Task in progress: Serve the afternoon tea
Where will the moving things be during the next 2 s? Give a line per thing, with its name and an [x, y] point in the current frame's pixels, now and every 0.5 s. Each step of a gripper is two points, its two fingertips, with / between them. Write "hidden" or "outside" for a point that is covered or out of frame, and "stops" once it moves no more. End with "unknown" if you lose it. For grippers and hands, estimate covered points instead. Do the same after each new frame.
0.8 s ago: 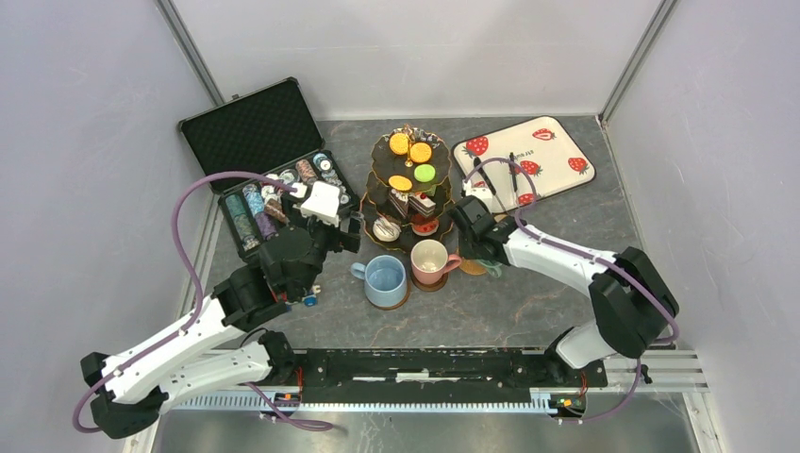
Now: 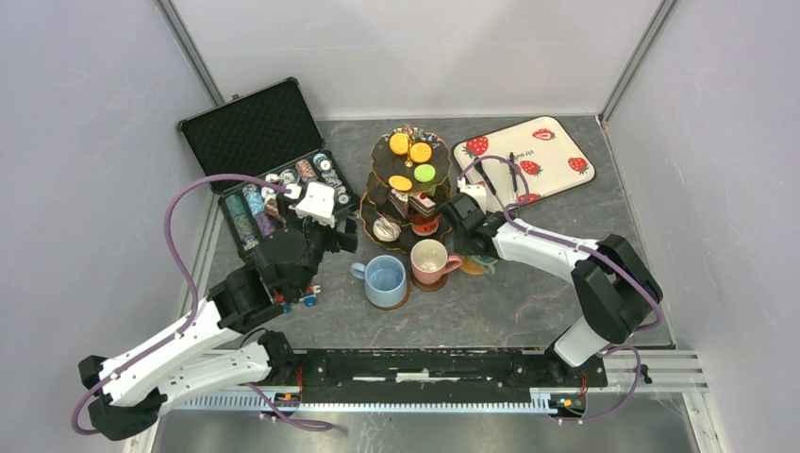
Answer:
robot's left gripper: [314, 197]/[357, 210] [306, 194]/[349, 204] [280, 175]/[326, 180] [226, 185]/[262, 188] [200, 185]/[233, 189]
robot's right gripper: [462, 246]/[468, 246] [452, 235]/[483, 233] [469, 205]/[507, 198] [554, 193]/[601, 185] [634, 203]/[687, 205]

